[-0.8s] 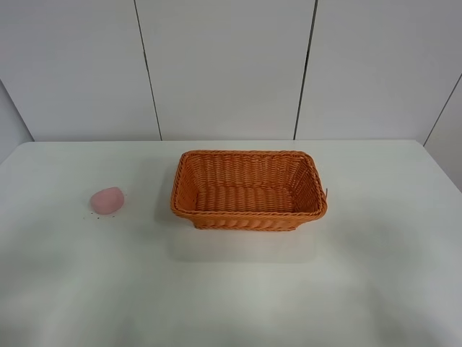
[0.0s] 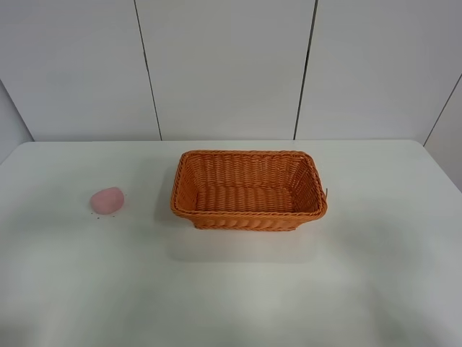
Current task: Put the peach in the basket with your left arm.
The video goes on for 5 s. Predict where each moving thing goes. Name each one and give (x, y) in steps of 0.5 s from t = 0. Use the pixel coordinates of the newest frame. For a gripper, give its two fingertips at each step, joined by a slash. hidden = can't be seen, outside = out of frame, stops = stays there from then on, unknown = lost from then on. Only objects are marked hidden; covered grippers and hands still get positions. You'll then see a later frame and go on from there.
pink peach: (108, 200) (108, 200) (108, 200) (109, 201) (106, 200) (96, 154) (145, 135) (213, 161) (239, 190) (235, 203) (235, 205)
black gripper: outside (7, 162)/(57, 161) (62, 169)/(100, 169) (83, 194)/(117, 193) (96, 196)/(111, 198) (91, 149)/(100, 153) (141, 130)/(149, 135) (211, 158)/(217, 162) (230, 178)/(249, 187) (203, 152)/(237, 162) (141, 129)/(174, 132)

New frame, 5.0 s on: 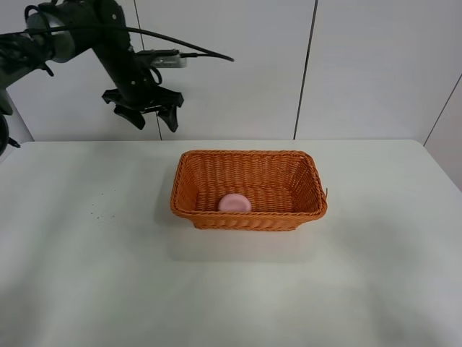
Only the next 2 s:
black gripper: (141, 129)/(174, 132) (95, 133)/(129, 134) (69, 134)/(105, 133) outside outside

